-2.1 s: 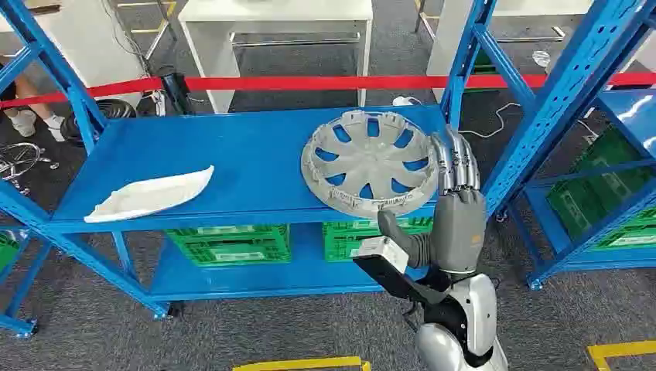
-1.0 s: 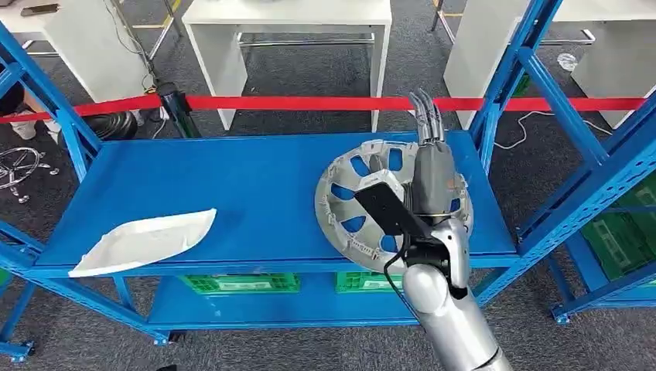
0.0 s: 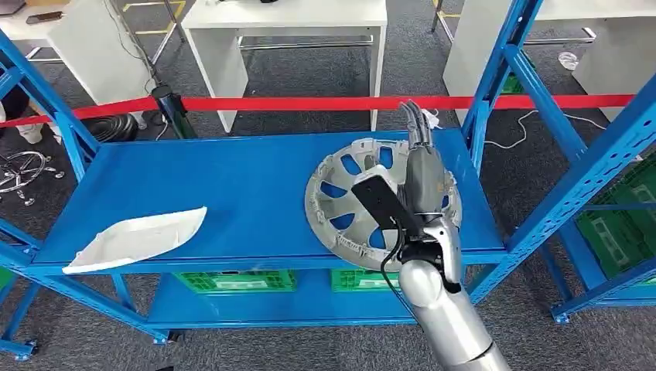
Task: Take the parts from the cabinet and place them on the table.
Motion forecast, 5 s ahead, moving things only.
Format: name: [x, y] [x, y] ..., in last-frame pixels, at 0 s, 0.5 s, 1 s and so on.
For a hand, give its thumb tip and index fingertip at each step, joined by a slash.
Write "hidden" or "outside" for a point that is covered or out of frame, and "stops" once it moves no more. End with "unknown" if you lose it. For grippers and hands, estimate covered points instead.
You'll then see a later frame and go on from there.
gray plastic wheel cover: [383, 204] [386, 204] [388, 203] [391, 203] [392, 203] [360, 193] [370, 178] [356, 159] [367, 151] stops
right robot hand: [370, 157]/[401, 104] [367, 168]/[389, 123] [364, 179]/[378, 143] [361, 191]/[366, 163] [359, 192]/[364, 162] [361, 193]/[365, 165] [362, 197]/[366, 170] [362, 198]/[367, 171] [363, 196]/[375, 164] [362, 188]/[380, 146] [361, 186]/[376, 141]

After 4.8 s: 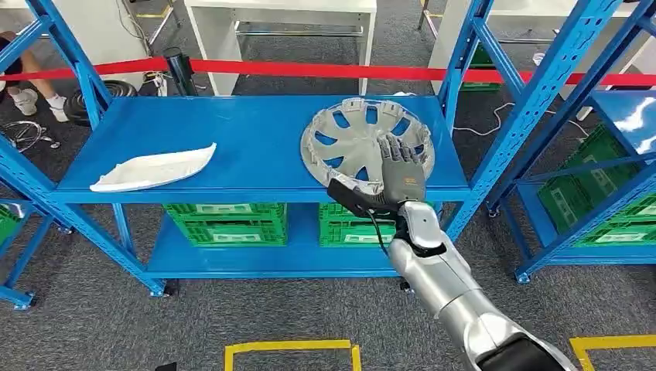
gray plastic wheel cover: [367, 149] [367, 149] [367, 149] [371, 148] [373, 147] [372, 147] [374, 151] [380, 157] [385, 163] stops
right robot hand: [362, 184]/[379, 138] [361, 188]/[372, 146] [364, 195]/[374, 152] [365, 197]/[375, 155] [373, 203]/[383, 165] [377, 204]/[386, 165] [379, 205]/[387, 166] [380, 207]/[388, 168] [382, 208]/[389, 170] [382, 210]/[387, 172] [384, 211]/[387, 176]

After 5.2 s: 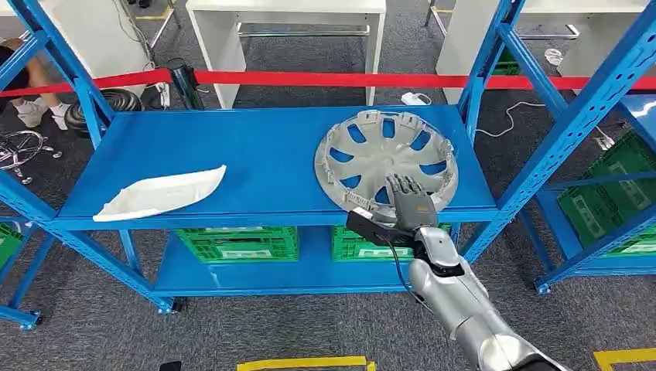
gray plastic wheel cover: [386, 165] [386, 166] [393, 167] [397, 165] [401, 162] [415, 145] [412, 124] [418, 134] [422, 139] [424, 138] [437, 136]
right robot hand: [385, 212]/[387, 177] [391, 212]/[391, 185] [400, 210]/[400, 191] [405, 206]/[404, 191] [407, 201]/[406, 187] [413, 178]/[408, 165] [415, 172]/[407, 159] [423, 182]/[413, 169] [432, 189]/[420, 176] [438, 191]/[425, 179] [444, 189]/[430, 177]

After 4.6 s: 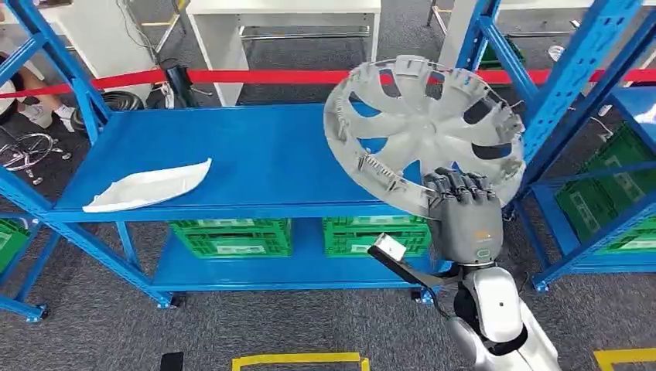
gray plastic wheel cover: [424, 137] [440, 136] [443, 132] [440, 134] [427, 130] [411, 127] [396, 124] [404, 121] [387, 124] [388, 130] [390, 116]
right robot hand: [440, 192]/[426, 179] [446, 189]/[432, 176] [447, 184]/[433, 173] [442, 185]/[428, 173] [435, 181]/[421, 169] [424, 176]/[409, 164] [412, 172]/[397, 160] [411, 168]/[396, 155] [404, 172]/[388, 161] [400, 178]/[384, 166] [397, 169]/[381, 156]

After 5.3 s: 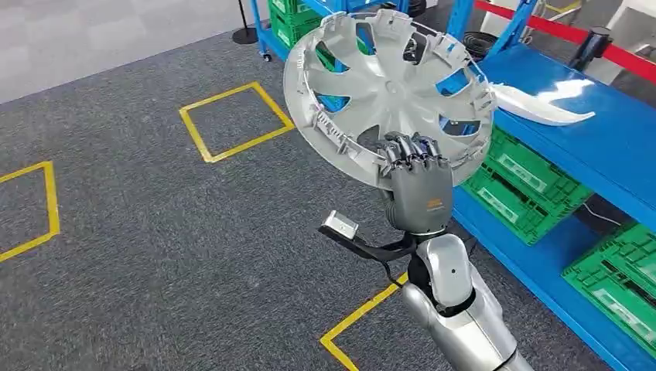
gray plastic wheel cover: [390, 100] [386, 104] [391, 102] [389, 114] [384, 119] [389, 121] [393, 125] [392, 129] [399, 133] [392, 121] [382, 110]
right robot hand: [396, 158]/[379, 145] [396, 158]/[379, 145] [397, 158]/[380, 145] [399, 168]/[383, 157] [397, 174]/[380, 163] [397, 175]/[381, 164] [398, 177]/[383, 165] [400, 180]/[384, 168] [402, 184]/[386, 171] [397, 177]/[380, 165] [393, 164]/[377, 152]

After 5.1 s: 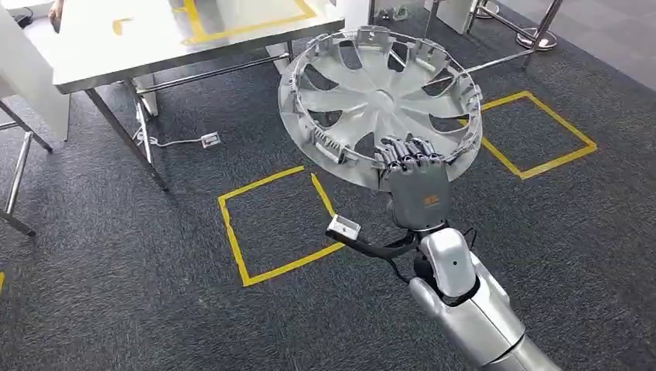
gray plastic wheel cover: [380, 109] [384, 111] [390, 117] [400, 122] [406, 123] [412, 125] [419, 127] [413, 123] [416, 116] [409, 111] [411, 112]
right robot hand: [393, 161]/[376, 150] [395, 163]/[379, 151] [400, 167]/[384, 155] [406, 171]/[391, 159] [411, 174]/[396, 161] [416, 176]/[401, 164] [424, 178]/[409, 166] [420, 174]/[405, 162] [422, 169]/[406, 157] [415, 162]/[399, 151] [419, 164]/[403, 153]

